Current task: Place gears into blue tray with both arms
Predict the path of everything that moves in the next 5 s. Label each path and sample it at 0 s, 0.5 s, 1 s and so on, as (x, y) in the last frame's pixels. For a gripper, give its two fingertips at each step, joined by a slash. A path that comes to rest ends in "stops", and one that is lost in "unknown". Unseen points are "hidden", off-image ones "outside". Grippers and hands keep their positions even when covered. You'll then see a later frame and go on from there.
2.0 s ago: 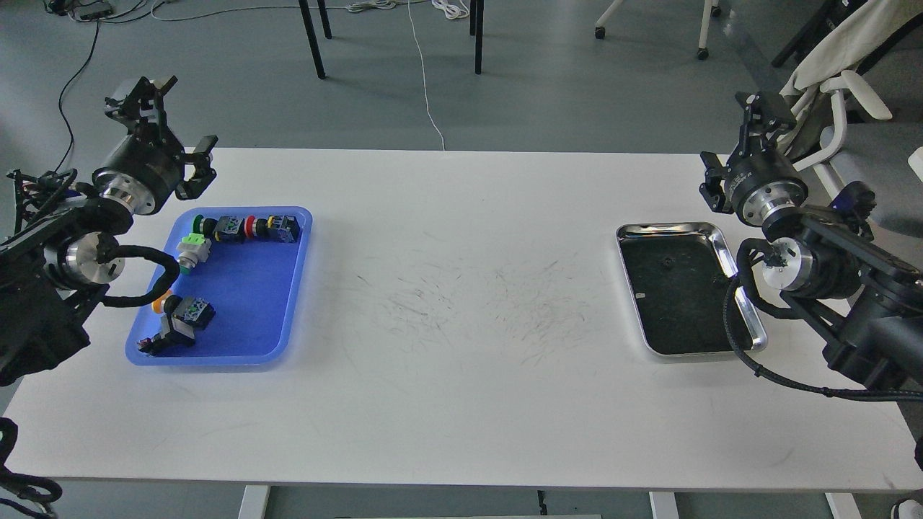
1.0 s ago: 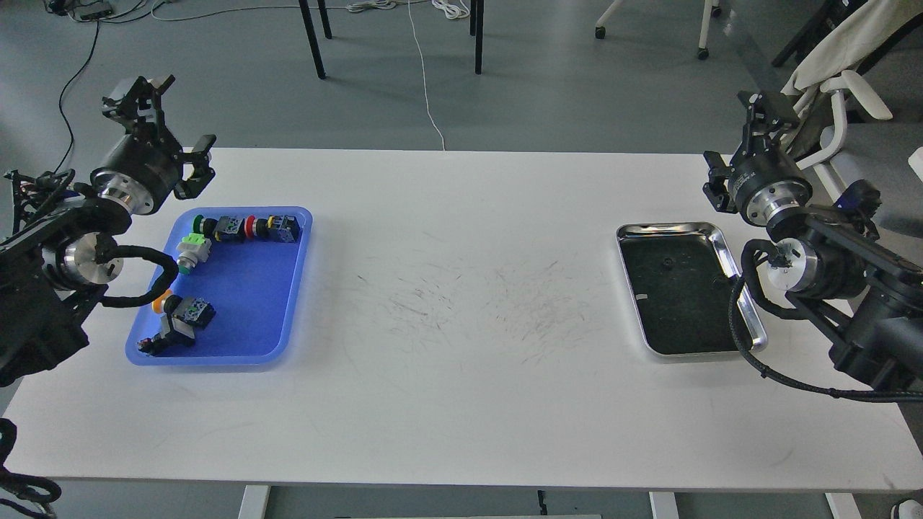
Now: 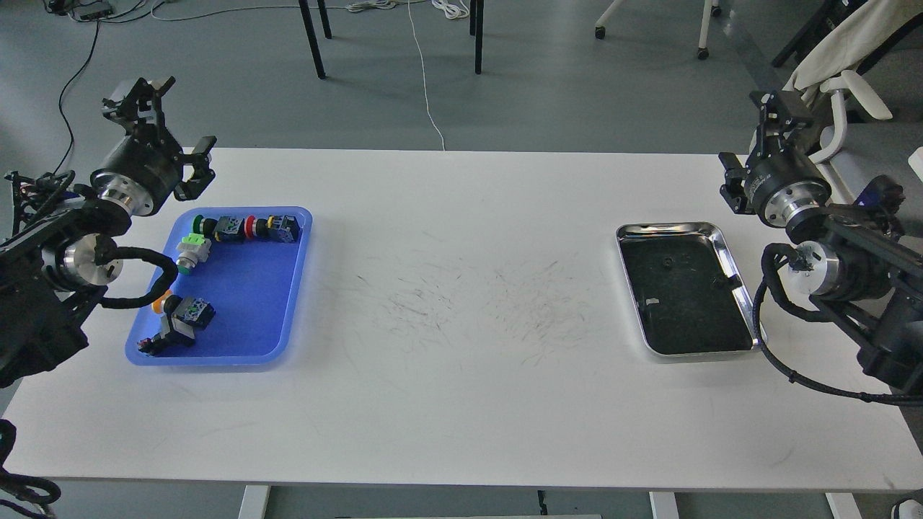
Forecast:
robot's left gripper: (170, 82)/(211, 136) (165, 80)/(206, 134) (152, 75)/(195, 130) (140, 72)/(184, 127) (127, 67)/(173, 123) (112, 56)/(163, 112) (107, 55)/(158, 111) (107, 56)/(158, 112) (104, 55)/(155, 111) stops
robot's right gripper: (760, 95)/(730, 151) (782, 92)/(773, 151) (746, 99)/(778, 138) (744, 155)/(800, 170) (691, 210)/(743, 192) (660, 250)/(699, 228) (663, 268)/(695, 250) (659, 273)/(684, 259) (668, 273)/(685, 264) (677, 272)/(678, 271) (673, 265)/(674, 265)

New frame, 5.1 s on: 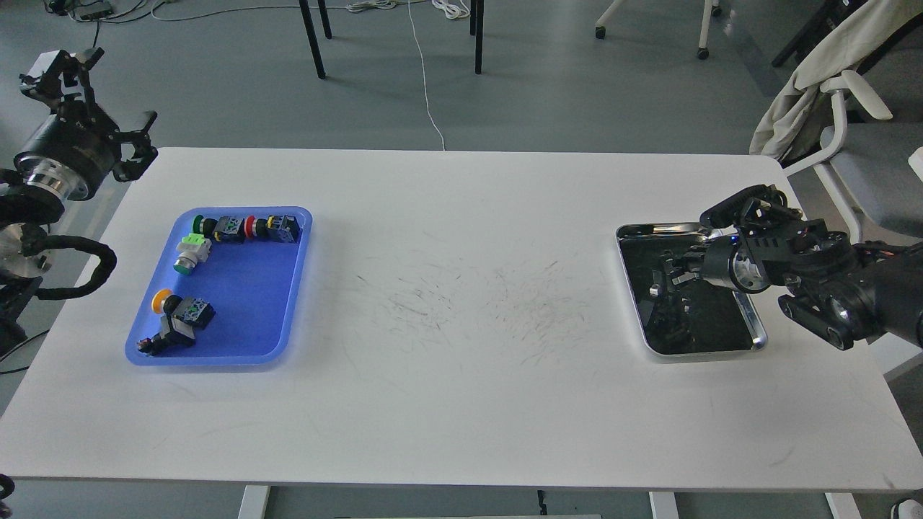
small black gear: (663, 259) (610, 188) (501, 140) (441, 179) (431, 246) (432, 288) (445, 317) (447, 319) (443, 329) stops
robot's left gripper: (98, 54)/(150, 111) (89, 48)/(142, 106) (70, 37)/(126, 97) (59, 34)/(116, 95) (47, 27)/(106, 89) (28, 20)/(89, 84) (7, 10)/(71, 77) (1, 8)/(66, 75) outside/(64, 75) outside/(59, 75) (38, 22)/(95, 89)
robot's right gripper: (672, 260)/(673, 259) (626, 204)/(626, 203) (511, 136)/(512, 136) (436, 189)/(436, 189) (433, 248)/(433, 247) (444, 305)/(444, 305) (455, 323)/(455, 323) (453, 334)/(459, 316) (451, 340)/(462, 309) (422, 223)/(453, 192) (505, 98)/(545, 101)

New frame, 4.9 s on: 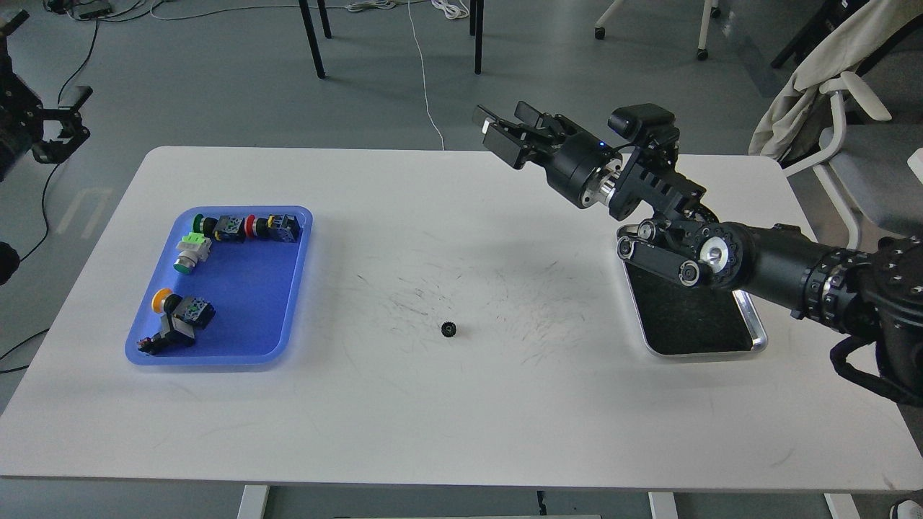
robot's left gripper: (29, 19)/(88, 86) (133, 56)/(166, 125) (253, 184)/(237, 224) (295, 251)/(263, 242) (378, 272)/(345, 245) (438, 313)/(410, 275) (466, 324)/(442, 281) (486, 326)/(469, 294) (471, 338)/(455, 307) (459, 336)/(445, 310) (461, 347)/(451, 325)
robot's right gripper: (486, 112)/(526, 109) (640, 41)/(662, 79) (695, 75)/(702, 121) (704, 86)/(708, 134) (761, 86)/(749, 139) (813, 110)/(793, 163) (848, 105)/(826, 159) (875, 100)/(852, 156) (877, 101)/(854, 157) (872, 104)/(849, 160) (868, 105)/(847, 160)

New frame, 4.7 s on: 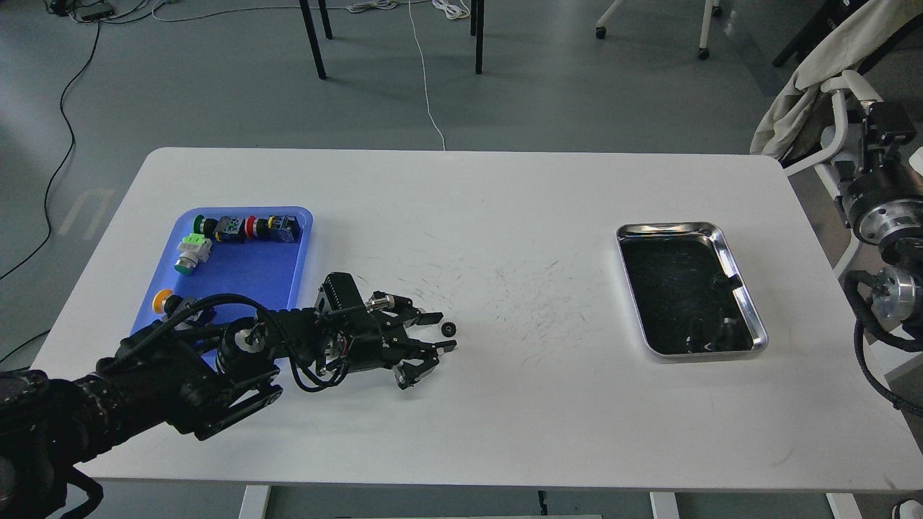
small black gear: (448, 329) (450, 330) (436, 314) (403, 280) (353, 250) (312, 254) (271, 258) (261, 260) (260, 264) stops
robot's left gripper: (457, 348)/(445, 323) (459, 337)/(452, 322) (461, 338)/(457, 331) (433, 299)/(431, 294) (352, 254)/(349, 249) (259, 265)/(256, 260) (265, 263)/(262, 258) (268, 254)/(264, 249) (267, 255)/(257, 243) (266, 260)/(251, 243) (245, 175)/(215, 155)
robot's right gripper: (869, 104)/(848, 160) (867, 105)/(847, 161) (865, 108)/(845, 163) (855, 115)/(836, 169) (843, 117)/(826, 171) stops

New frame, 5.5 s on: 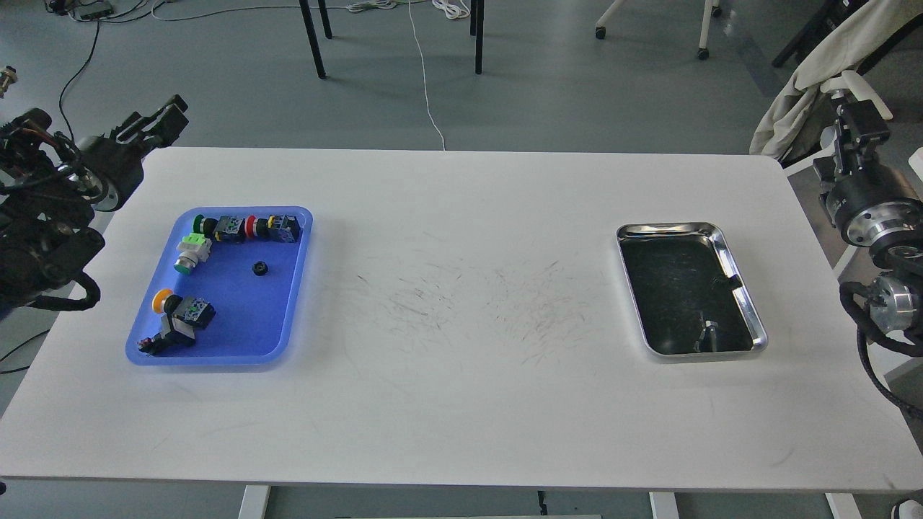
robot's left gripper: (184, 100)/(141, 120) (168, 60)/(157, 107) (168, 28)/(197, 87) (143, 21)/(189, 78) (127, 20)/(176, 78) (95, 10)/(149, 69) (90, 9)/(145, 68) (85, 7)/(141, 66) (81, 6)/(138, 65) (63, 3)/(122, 62) (53, 1)/(115, 60)
robot's right gripper: (839, 102)/(825, 156) (833, 98)/(826, 150) (765, 133)/(785, 172) (714, 178)/(755, 191) (765, 213)/(819, 203) (711, 246)/(754, 218) (716, 283)/(756, 254) (702, 293)/(741, 263) (694, 294)/(732, 264) (696, 295)/(736, 265) (690, 298)/(729, 270)

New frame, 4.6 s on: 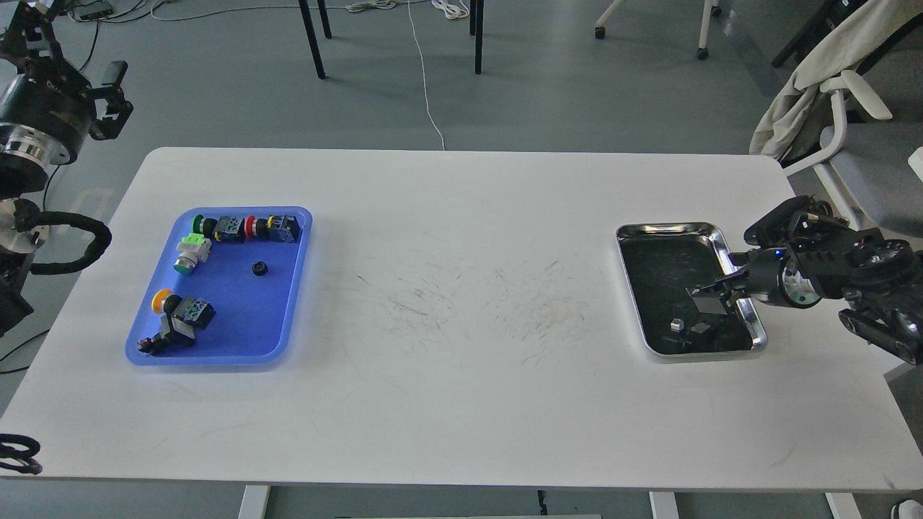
robot's left gripper: (60, 2)/(120, 61) (49, 1)/(111, 61) (48, 2)/(110, 61) outside/(101, 59) outside/(94, 58) outside/(95, 60) (31, 1)/(94, 61) (23, 0)/(88, 60) stops
robot's right gripper: (694, 294)/(733, 265) (689, 299)/(728, 271) (686, 301)/(725, 272) (671, 307)/(708, 278) (655, 292)/(692, 262) (677, 291)/(715, 262) (684, 293)/(718, 267) (675, 295)/(700, 275) (681, 290)/(696, 279) (690, 288)/(691, 287) (687, 286)/(688, 285)

